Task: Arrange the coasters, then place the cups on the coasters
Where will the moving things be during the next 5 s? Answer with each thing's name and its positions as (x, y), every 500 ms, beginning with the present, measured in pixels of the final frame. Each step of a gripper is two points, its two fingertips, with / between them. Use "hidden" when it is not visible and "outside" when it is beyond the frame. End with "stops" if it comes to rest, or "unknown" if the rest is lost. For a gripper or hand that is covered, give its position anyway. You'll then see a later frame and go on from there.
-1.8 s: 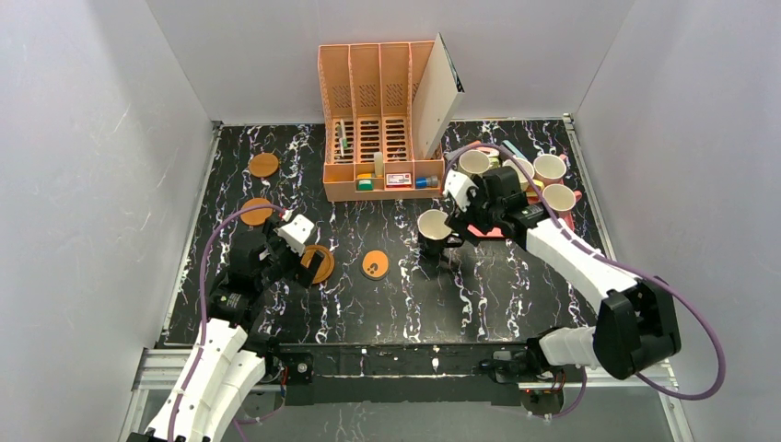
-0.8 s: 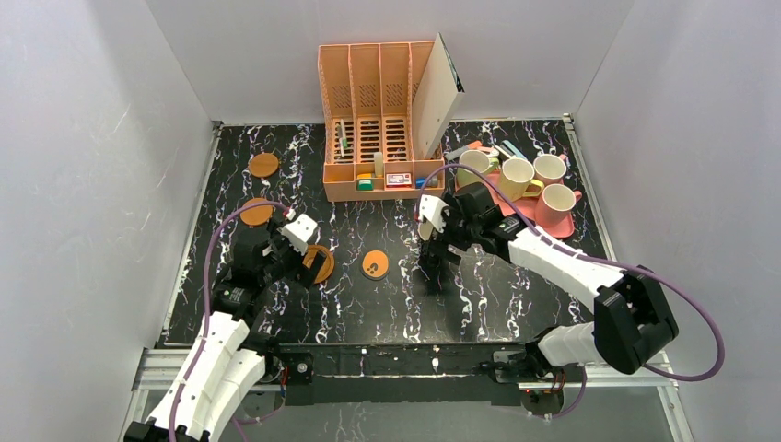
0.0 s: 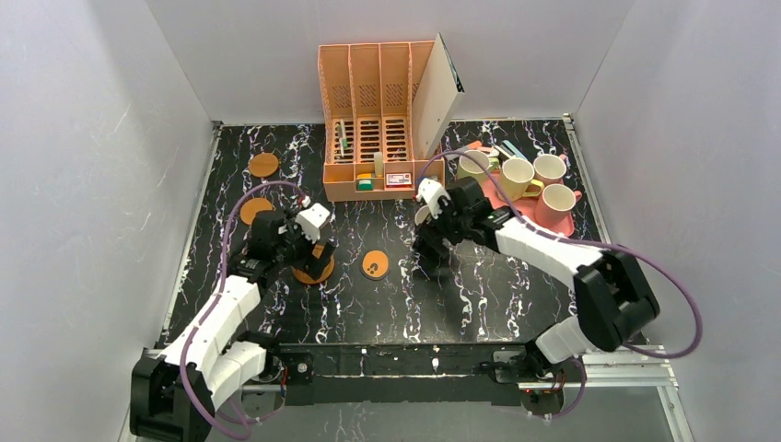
black mug with cream interior: (430, 230) (432, 228) (432, 228) (432, 228) (432, 228) (432, 228) (432, 228) (424, 219) (388, 193) (341, 174) (313, 179)
left gripper: (331, 248)/(316, 276) (402, 243)/(377, 267) (428, 251)/(403, 274) (437, 245)/(415, 265) (438, 232)/(415, 255) (436, 223)/(415, 248) (431, 225)/(417, 244) (417, 224)/(411, 231) (377, 204)/(372, 212) (331, 190)/(325, 197) (309, 201)/(301, 204)
right gripper: (420, 241)/(441, 255) (472, 190)/(484, 218) (481, 183)/(491, 212) stops

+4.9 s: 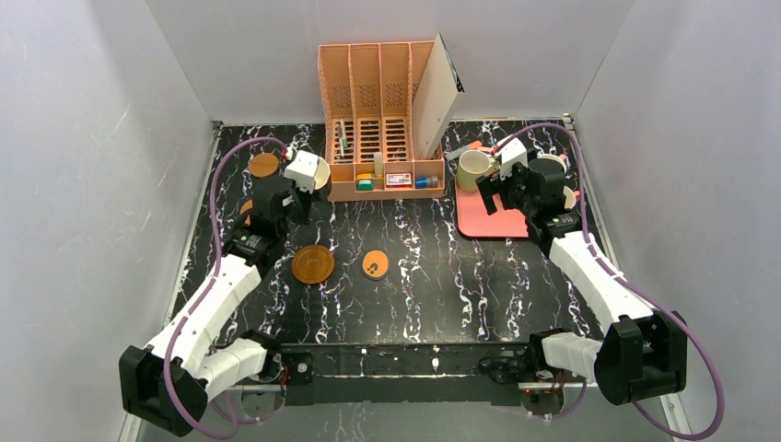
black mug with cream interior: (316, 179) (299, 178) (282, 178) (281, 161) (276, 146) (265, 141) (257, 147) stops
left gripper: (311, 201)/(304, 205) (298, 198)/(289, 201) (285, 193)/(276, 195) (284, 171)/(276, 174) (280, 155)/(271, 158) (270, 149)/(261, 153) (262, 153)/(254, 158) stops

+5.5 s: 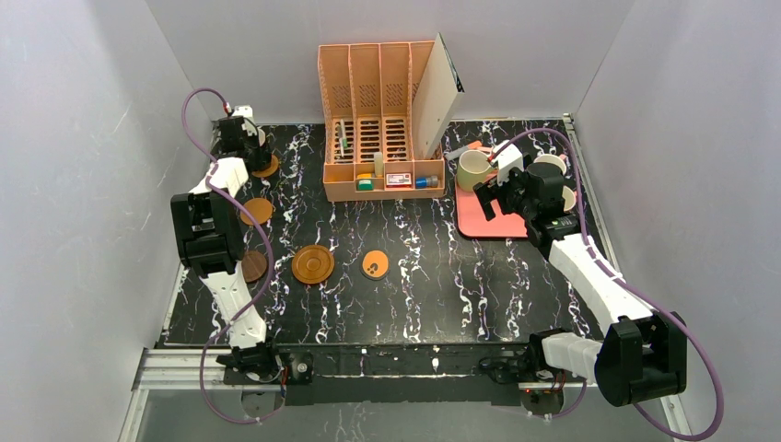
left gripper: (261, 156)/(253, 161) (262, 155)/(253, 163) (265, 152)/(253, 166) (267, 150)/(254, 170) (264, 157)/(259, 184) (266, 169)/(266, 203) (273, 198)/(273, 233) (279, 218)/(279, 254) stops
right gripper: (477, 188)/(491, 219) (477, 188)/(491, 219) (477, 188)/(491, 219) (477, 188)/(491, 218) (479, 187)/(491, 218) (483, 185)/(494, 216) (502, 179)/(508, 211) (514, 170)/(517, 202) (515, 155)/(515, 188) (510, 155)/(512, 188) (503, 163)/(508, 193)

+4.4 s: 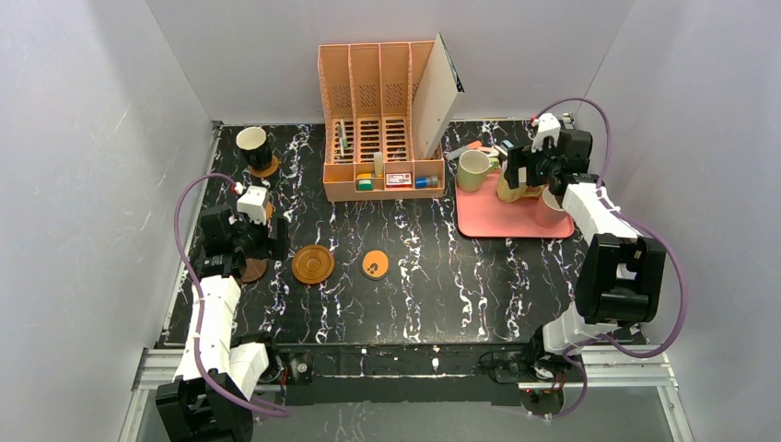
yellow mug: (516, 181) (516, 181) (516, 181) (515, 183) (514, 185) (513, 185) (511, 185) (508, 186) (506, 187) stops
right gripper: (511, 154)/(512, 187) (505, 162)/(509, 192) (498, 170)/(505, 198) (499, 169)/(504, 194) (501, 165)/(506, 189) (512, 161)/(516, 187) (524, 171)/(526, 196) (515, 177)/(517, 203) (508, 181)/(508, 208) (507, 172)/(504, 200) (507, 163)/(503, 194)

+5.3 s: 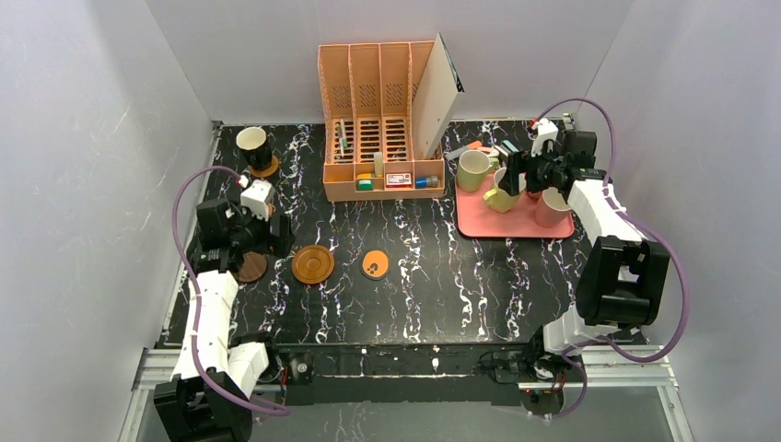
yellow mug: (503, 190) (503, 190) (499, 192) (495, 191) (491, 190) (452, 198) (434, 216) (428, 220) stops
left gripper: (287, 220)/(283, 255) (359, 192)/(346, 221) (407, 212)/(389, 239) (409, 215)/(390, 243) (410, 218)/(390, 246) (402, 219)/(383, 244) (400, 221)/(382, 245) (405, 224)/(388, 249) (413, 228)/(395, 254) (424, 226)/(402, 252) (425, 223)/(404, 249)
right gripper: (511, 160)/(506, 193) (519, 154)/(512, 187) (514, 165)/(506, 195) (513, 171)/(508, 191) (513, 177)/(509, 187) (470, 183)/(469, 191) (448, 196)/(450, 204) (438, 192)/(442, 211) (431, 184)/(438, 215) (454, 163)/(459, 198) (461, 156)/(465, 192)

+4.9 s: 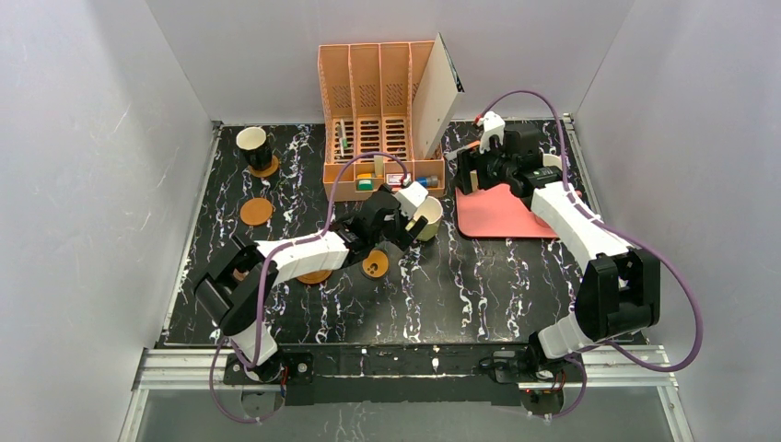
yellow mug: (427, 220) (427, 220) (427, 220) (427, 220) (423, 221) (414, 220) (391, 199) (361, 180) (308, 169) (259, 171) (250, 179)
left gripper: (425, 222)/(404, 249) (426, 225)/(406, 250) (422, 226)/(406, 247) (417, 228)/(408, 239) (412, 230)/(405, 238) (401, 230)/(395, 238) (378, 212)/(373, 219) (347, 193)/(342, 201) (295, 185)/(289, 193) (250, 188)/(245, 197) (244, 197)/(239, 205)

